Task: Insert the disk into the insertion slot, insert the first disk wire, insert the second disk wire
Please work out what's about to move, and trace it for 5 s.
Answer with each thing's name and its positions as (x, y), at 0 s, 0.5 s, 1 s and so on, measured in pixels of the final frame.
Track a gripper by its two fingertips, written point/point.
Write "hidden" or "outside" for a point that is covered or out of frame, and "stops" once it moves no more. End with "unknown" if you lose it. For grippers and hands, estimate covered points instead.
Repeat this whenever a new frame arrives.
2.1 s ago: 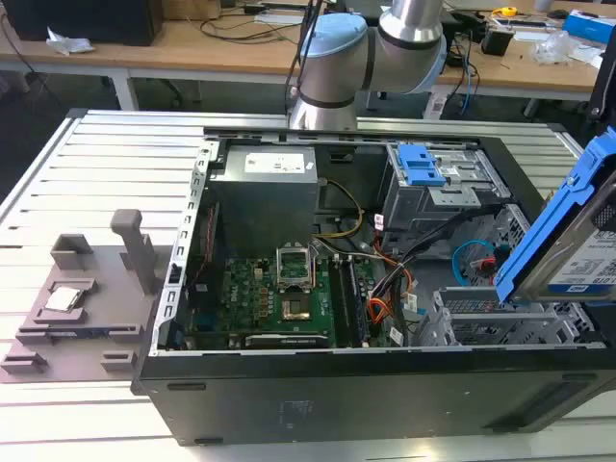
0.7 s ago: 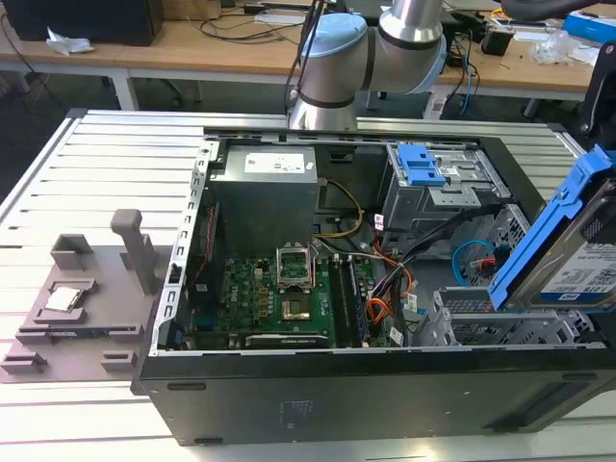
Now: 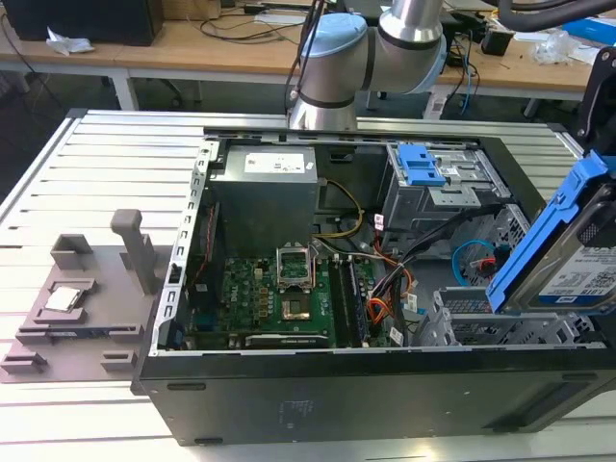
hard disk in blue caddy: (581, 240) (579, 240) (573, 239) (561, 238) (550, 238) (541, 242) (534, 247) (529, 255) (525, 263) (522, 266) (520, 269)
gripper: (573, 210)/(592, 237) (568, 214)/(588, 242) (559, 208)/(577, 234) (538, 209)/(554, 235) (523, 210)/(538, 235) (514, 215)/(527, 240) (507, 222)/(520, 247) (502, 230)/(515, 254) (500, 234)/(512, 258) (498, 237)/(510, 262) (495, 241)/(507, 265)

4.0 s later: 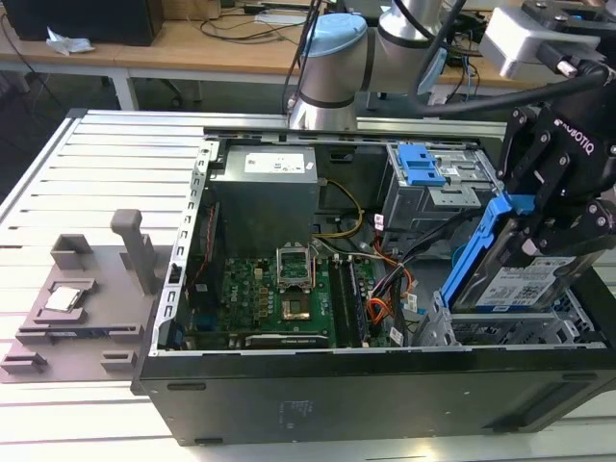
hard disk in blue caddy: (525, 263) (522, 266) (520, 269) (518, 272) (516, 276) (513, 279) (513, 280) (492, 318) (484, 333) stops
gripper: (500, 234)/(512, 258) (498, 237)/(510, 262) (495, 241)/(507, 265) (493, 245)/(504, 269) (490, 250)/(501, 274) (488, 253)/(499, 277) (488, 253)/(499, 278) (487, 250)/(500, 280) (489, 256)/(497, 274) (492, 264)/(493, 266) (493, 265)/(493, 266)

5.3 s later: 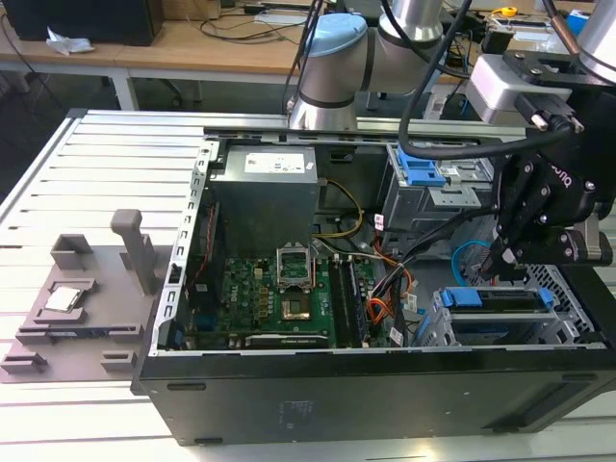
gripper: (495, 265)/(495, 266) (509, 265)/(510, 266) (508, 269)/(508, 269) (507, 274)/(507, 275) (507, 274)/(507, 275) (507, 274)/(507, 275) (506, 272)/(509, 278) (502, 264)/(511, 281) stops

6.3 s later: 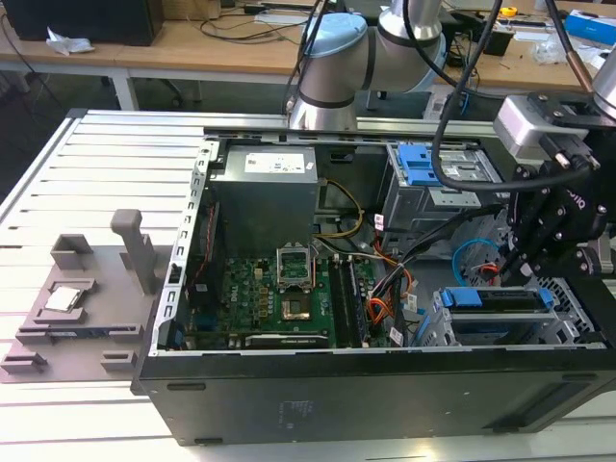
gripper: (510, 273)/(512, 278) (515, 277)/(518, 283) (515, 280)/(518, 285) (514, 281)/(517, 287) (514, 282)/(516, 288) (513, 285)/(516, 290) (513, 286)/(515, 292) (512, 286)/(514, 292) (512, 282)/(518, 293) (521, 269)/(527, 281) (530, 266)/(530, 266)

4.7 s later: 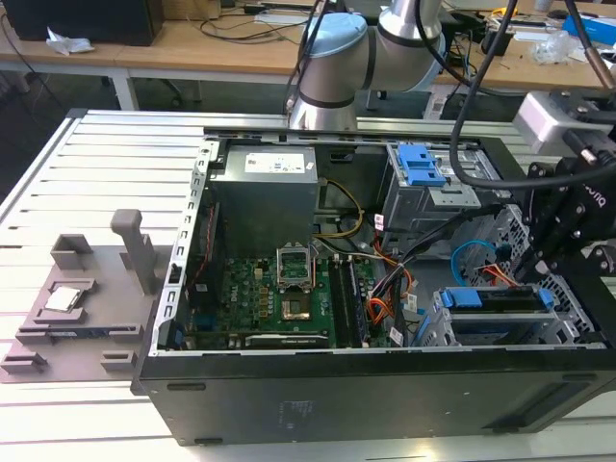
gripper: (524, 269)/(527, 275) (530, 265)/(531, 266) (531, 265)/(531, 266) (531, 265)/(531, 266) (526, 256)/(535, 273) (516, 241)/(525, 257) (508, 241)/(517, 257) (499, 242)/(508, 258) (496, 243)/(505, 259) (497, 246)/(503, 256) (498, 248)/(501, 253)

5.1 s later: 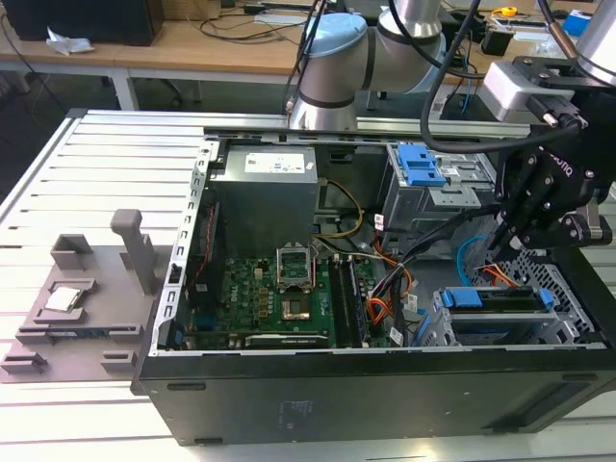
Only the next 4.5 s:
blue SATA cable: (476, 256) (478, 259) (479, 263) (479, 266) stops
gripper: (498, 248)/(501, 253) (501, 254)/(504, 259) (506, 263)/(509, 269) (507, 271)/(510, 277) (504, 276)/(507, 281) (502, 278)/(505, 284) (501, 281)/(504, 286) stops

